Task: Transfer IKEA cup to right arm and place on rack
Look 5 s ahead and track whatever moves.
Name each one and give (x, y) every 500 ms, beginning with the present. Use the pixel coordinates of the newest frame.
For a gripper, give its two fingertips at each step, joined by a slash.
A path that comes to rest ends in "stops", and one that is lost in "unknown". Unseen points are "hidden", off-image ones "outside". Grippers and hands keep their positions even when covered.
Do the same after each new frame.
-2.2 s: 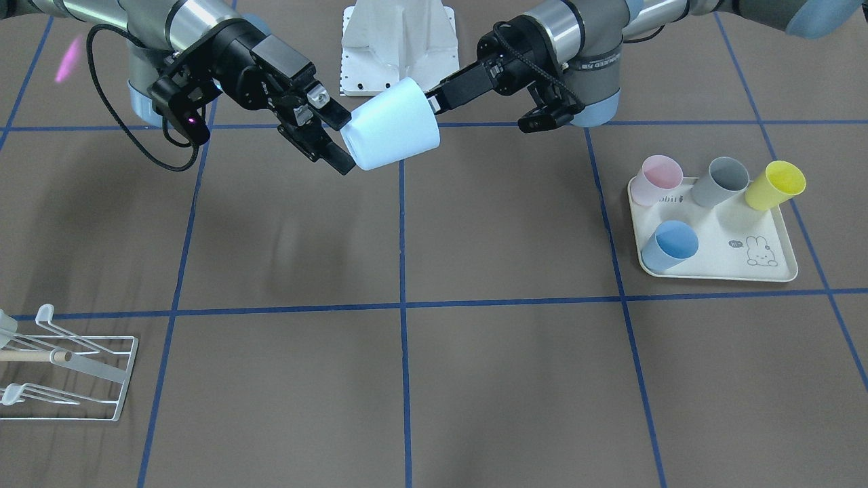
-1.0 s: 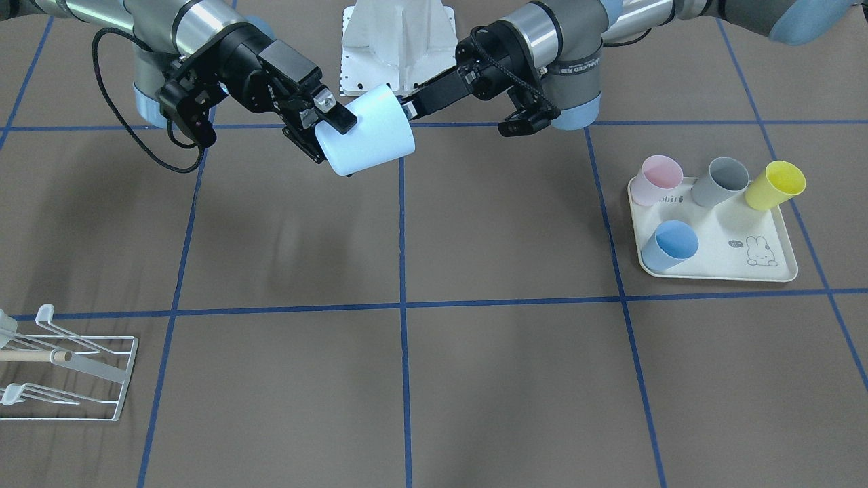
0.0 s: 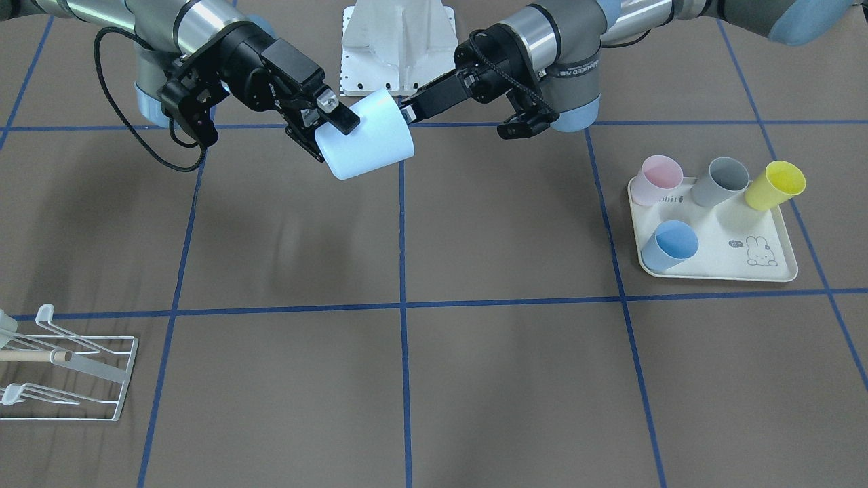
pale blue cup: (366, 136) (337, 158) (307, 181) (183, 257) (39, 343) hidden hidden hidden hidden hidden hidden
robot's left gripper: (381, 130)/(381, 129) (379, 129)/(389, 125) (386, 128)/(404, 118) (396, 140)/(408, 123) (401, 154)/(406, 135) (405, 164)/(404, 145) (406, 169)/(404, 150) (406, 170)/(403, 153) (408, 172)/(406, 155) (412, 174)/(410, 159) (418, 178)/(415, 163)
robot's right gripper: (354, 128)/(357, 168) (354, 141)/(357, 170) (317, 161)/(320, 194) (190, 265)/(178, 289) outside outside outside outside outside outside outside

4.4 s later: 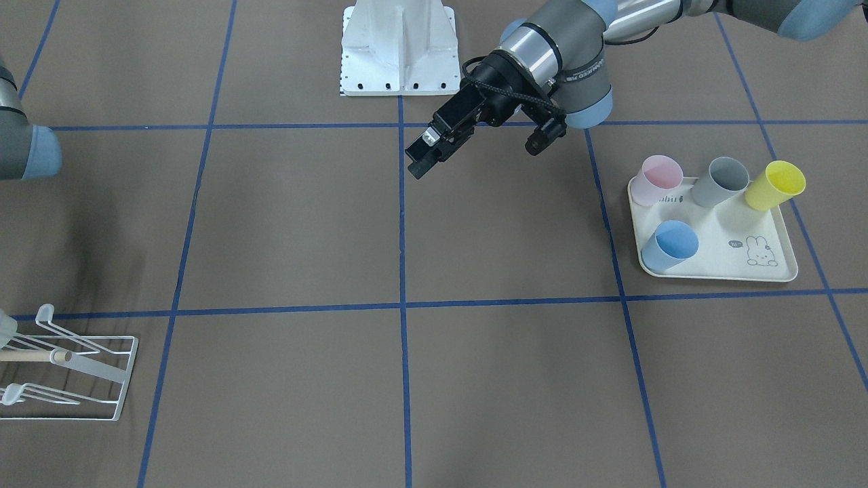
robot's left gripper: (412, 174)/(410, 158) (417, 178)/(415, 163) (418, 178)/(416, 164) (421, 180)/(418, 166) (421, 180)/(419, 166) (421, 180)/(419, 166) (421, 179)/(419, 166) (421, 179)/(419, 165) (419, 172)/(418, 156) (433, 150)/(424, 127) (542, 167)/(515, 144)

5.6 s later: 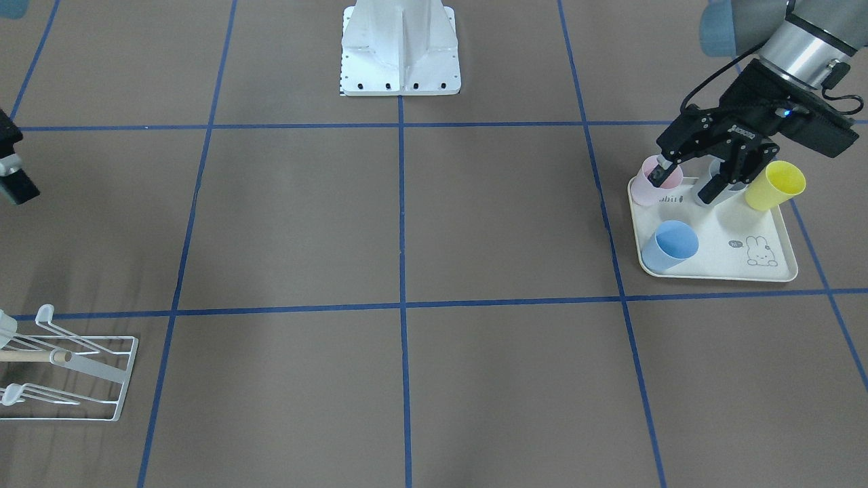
blue cup: (670, 245) (670, 245) (670, 245) (670, 245) (670, 245) (670, 245) (683, 246) (715, 249) (746, 251) (727, 254) (653, 259)
robot's left gripper: (697, 200)/(651, 184) (741, 229)/(687, 215) (724, 249)/(674, 236) (721, 250)/(672, 235) (722, 252)/(675, 237) (710, 252)/(675, 241) (700, 250)/(672, 241) (687, 246)/(686, 246) (757, 251)/(755, 251) (778, 254)/(777, 254) (681, 252)/(680, 252)
robot's right gripper: (28, 200)/outside (124, 192)/(90, 213) (147, 199)/(118, 220) (148, 199)/(119, 220) (148, 201)/(119, 222) (147, 204)/(119, 224) (147, 206)/(118, 226) (147, 206)/(118, 226) (147, 206)/(118, 226) (147, 204)/(119, 223) (146, 195)/(122, 216)

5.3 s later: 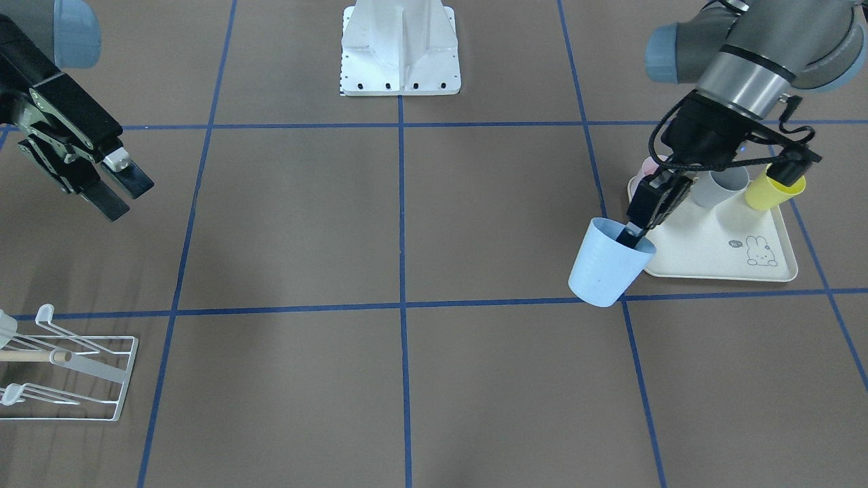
blue cup: (610, 262) (591, 244) (572, 226) (553, 202) (534, 168) (513, 143) (485, 141) (467, 139) (458, 137) (447, 136) (437, 135)
robot's left gripper: (624, 252)/(623, 252) (548, 231)/(549, 231) (543, 222)/(544, 222) (541, 193)/(542, 193) (522, 154)/(523, 153) (503, 144)/(504, 143) (471, 136)/(472, 136) (458, 143)/(459, 143) (449, 139)/(450, 139) (441, 138)/(441, 138) (428, 136)/(429, 136)
robot's right gripper: (148, 193)/(125, 215) (205, 182)/(184, 209) (337, 141)/(319, 175) (411, 127)/(394, 164) (419, 132)/(403, 168) (422, 130)/(406, 166) stops

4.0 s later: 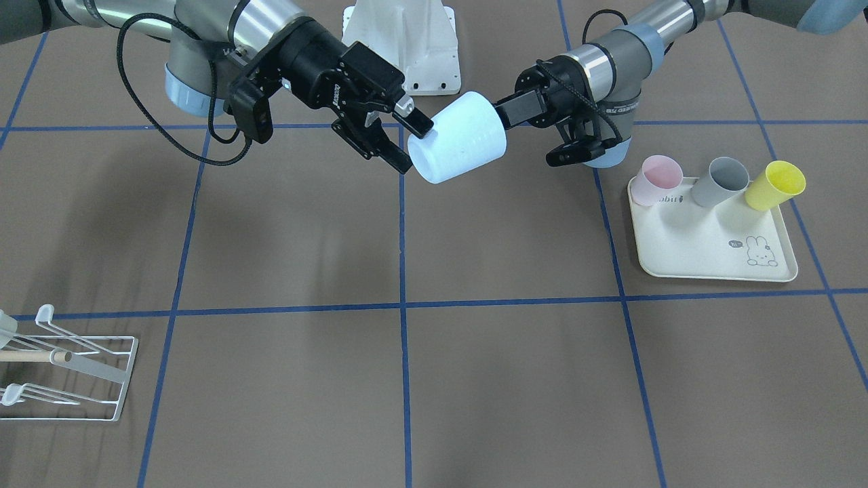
blue cup: (458, 137) (448, 136) (438, 135) (429, 134) (423, 134) (415, 136) (408, 138) (343, 179) (253, 218) (139, 242) (26, 264)
robot's left gripper: (450, 139)/(450, 139) (442, 138)/(442, 138) (429, 136)/(430, 136) (424, 135)/(424, 135) (416, 135)/(417, 135) (414, 135)/(416, 135) (409, 136)/(433, 125) (413, 135)/(441, 117) (416, 141)/(437, 115) (424, 153)/(417, 116) (455, 159)/(430, 124)
robot's right gripper: (427, 133)/(410, 167) (427, 133)/(410, 167) (427, 133)/(410, 168) (427, 133)/(410, 168) (427, 134)/(410, 168) (429, 143)/(416, 168) (418, 145)/(406, 172) (361, 184)/(349, 213) (264, 239)/(240, 262) (144, 300)/(99, 298) (10, 279)/outside

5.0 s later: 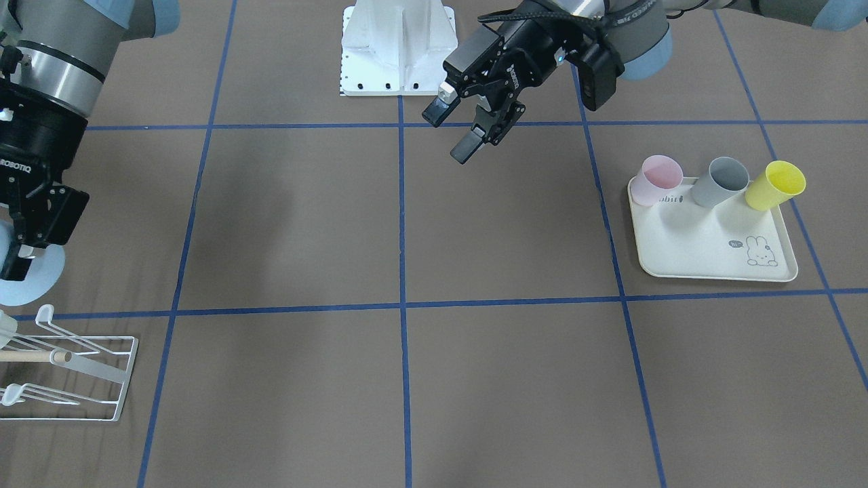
blue cup: (26, 264) (15, 274) (4, 284) (0, 289) (0, 292) (0, 296) (0, 305) (5, 316) (15, 329) (22, 326) (26, 320)
robot's left gripper: (454, 159)/(429, 124) (472, 169)/(446, 138) (475, 171)/(449, 142) (476, 172)/(450, 142) (475, 171)/(449, 142) (475, 171)/(449, 143) (475, 172)/(449, 144) (477, 173)/(451, 146) (478, 174)/(452, 146) (479, 173)/(453, 146) (499, 159)/(468, 128)
robot's right gripper: (10, 279)/outside outside outside outside outside outside outside outside (7, 320)/outside (11, 313)/outside (7, 280)/outside

